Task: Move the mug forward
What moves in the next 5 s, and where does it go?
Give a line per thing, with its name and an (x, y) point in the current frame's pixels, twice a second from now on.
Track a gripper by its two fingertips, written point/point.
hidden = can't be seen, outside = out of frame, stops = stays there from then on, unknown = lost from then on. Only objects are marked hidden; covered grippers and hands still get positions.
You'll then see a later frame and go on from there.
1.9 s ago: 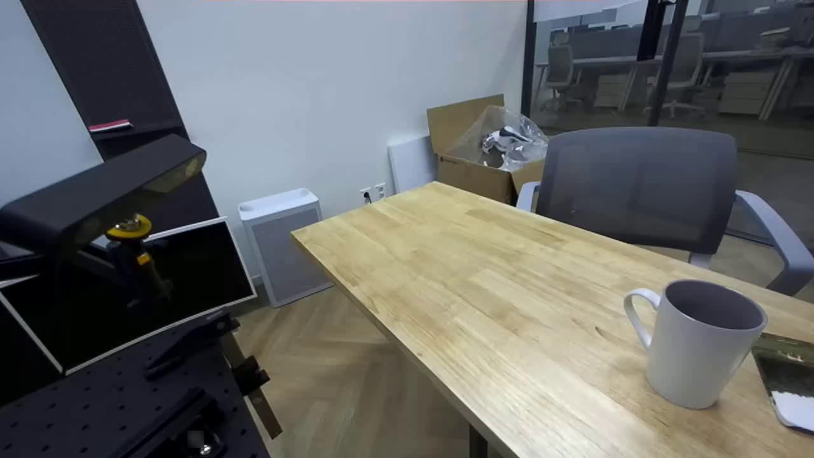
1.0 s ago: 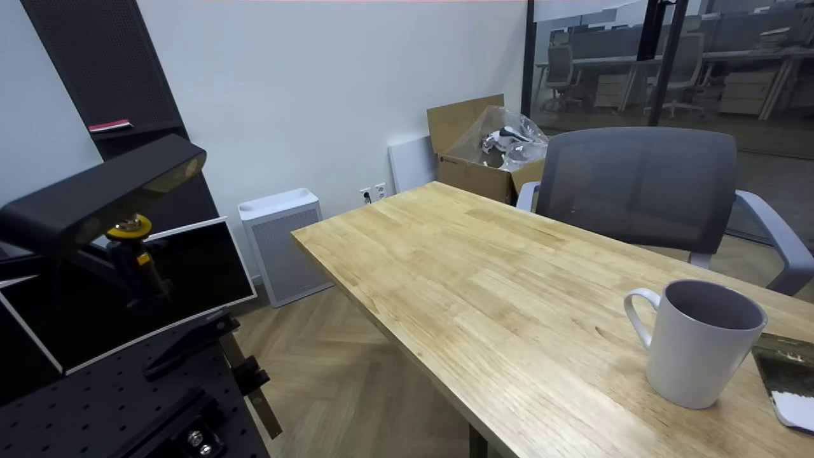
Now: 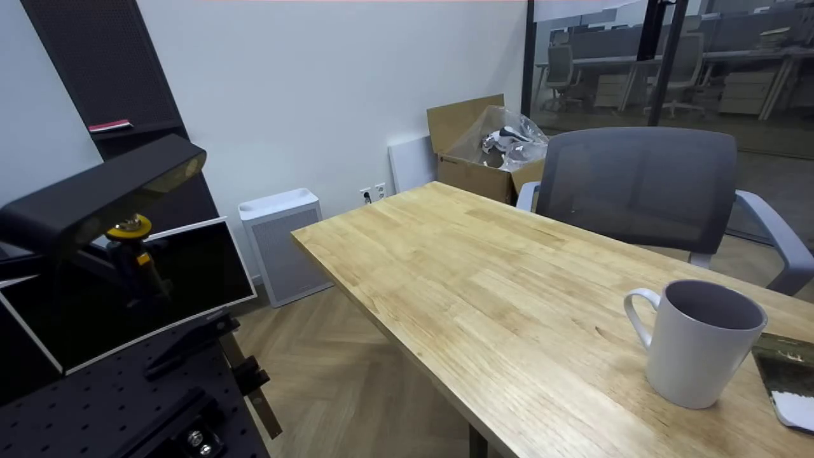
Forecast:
black two-finger gripper: outside outside outside outside outside (780, 155)/(813, 178) (772, 171)/(813, 197) (756, 206)/(813, 237) (740, 242)/(813, 277) (732, 273)/(813, 312) (727, 286)/(813, 326)

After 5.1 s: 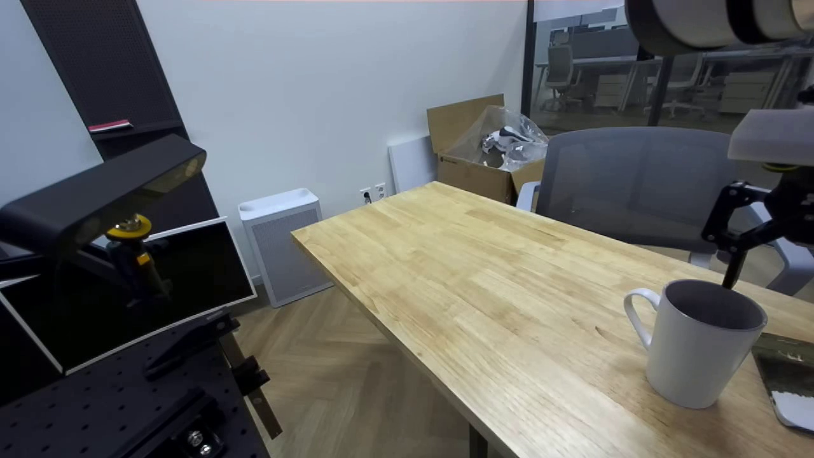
white mug: (698, 341) (698, 341) (698, 341) (699, 341) (708, 341) (717, 342) (737, 345) (766, 330) (761, 273) (724, 239) (673, 240)
black two-finger gripper: (726, 288)/(813, 328) (709, 295)/(813, 336) (690, 306)/(811, 350) (682, 321)/(802, 367) (714, 332)/(792, 364) (746, 342)/(783, 360) (782, 351)/(791, 360) (812, 331)/(813, 339) (804, 268)/(811, 275) (768, 234)/(782, 239) (714, 237)/(727, 241)

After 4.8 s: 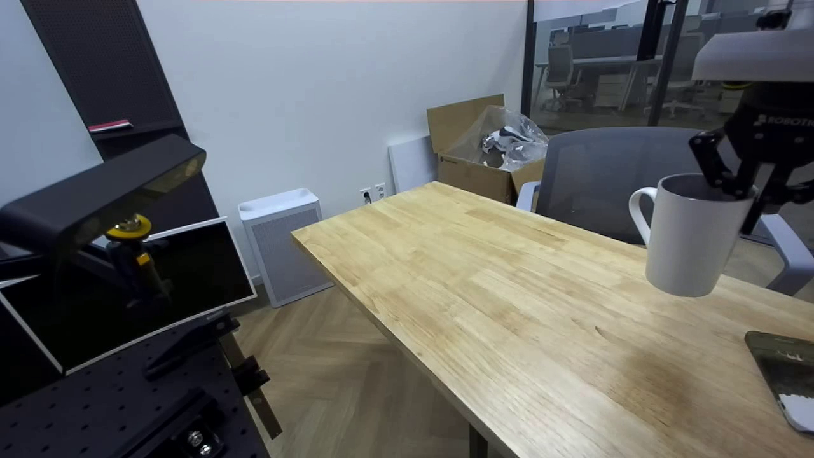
white mug: (692, 233) (646, 250) (603, 268) (572, 277) (555, 285) (560, 307) (562, 314) (564, 320) (569, 325) (572, 329) (575, 329)
black two-finger gripper: (734, 229)/(747, 233) (685, 249)/(697, 253) (637, 268)/(650, 274) (603, 279)/(615, 283) (584, 287)/(596, 292) (589, 308)/(601, 313) (592, 315)/(603, 320) (594, 321)/(606, 326) (599, 328)/(611, 333) (596, 323)/(630, 334) (590, 297)/(668, 318)

